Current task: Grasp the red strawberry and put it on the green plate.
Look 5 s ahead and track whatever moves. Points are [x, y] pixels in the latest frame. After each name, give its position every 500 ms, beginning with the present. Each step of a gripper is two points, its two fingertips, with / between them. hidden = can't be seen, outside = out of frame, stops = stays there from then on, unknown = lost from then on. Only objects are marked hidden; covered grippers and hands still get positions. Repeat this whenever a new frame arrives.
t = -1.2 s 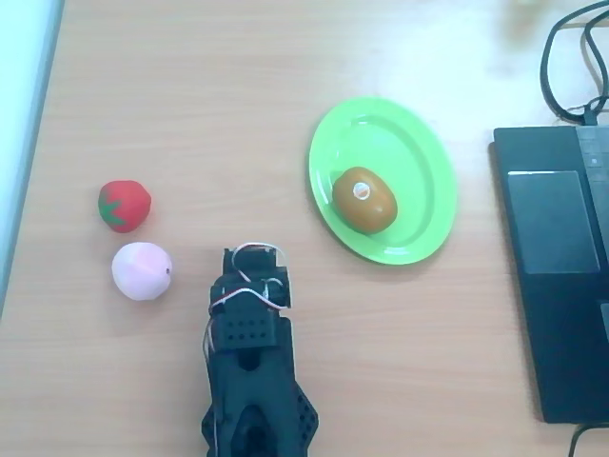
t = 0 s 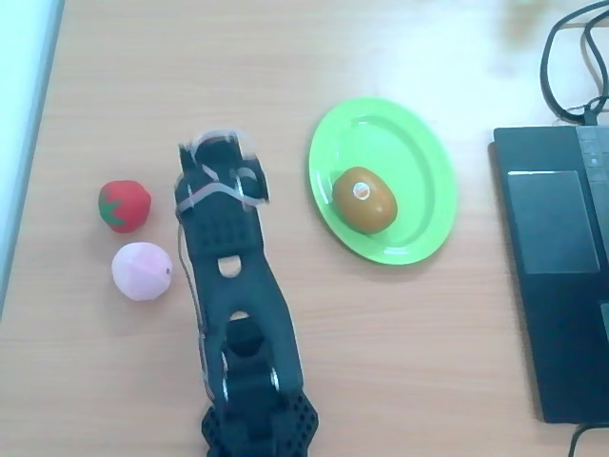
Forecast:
red strawberry: [125, 206] [125, 206] [125, 206] [125, 206] [125, 206] [125, 206] [125, 206] [125, 206] [125, 203] [121, 190] [126, 144]
gripper: [218, 170]/[218, 170] [195, 117]/[195, 116] [196, 149]/[159, 153] [167, 171]/[117, 193] [152, 200]/[89, 232] [157, 172]/[95, 207] [161, 182]/[104, 216] [152, 200]/[99, 231] [149, 204]/[114, 223] [145, 197]/[110, 213] [138, 145]/[96, 148]

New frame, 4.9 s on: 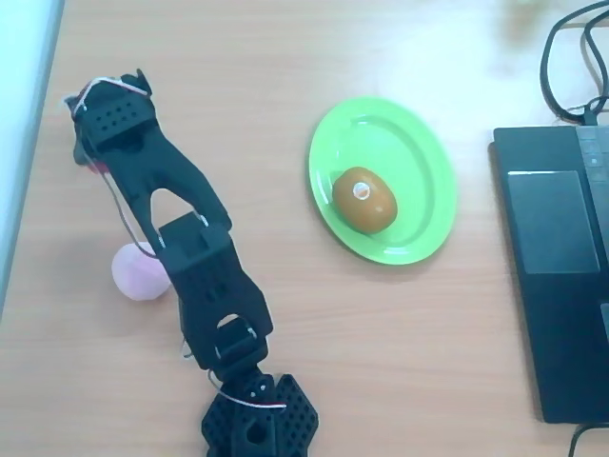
red strawberry: [105, 149] [213, 128] [322, 108] [364, 122] [375, 136] [380, 137] [385, 140] [395, 139] stops
gripper: [132, 156]/[92, 163] [200, 114]/[168, 89] [320, 118]/[317, 83] [355, 140]/[359, 108] [366, 154]/[373, 124] [365, 158]/[374, 114] [357, 139]/[366, 95] [277, 24]/[277, 24] [251, 121]/[251, 121] [252, 227]/[252, 226] [252, 257]/[252, 257]

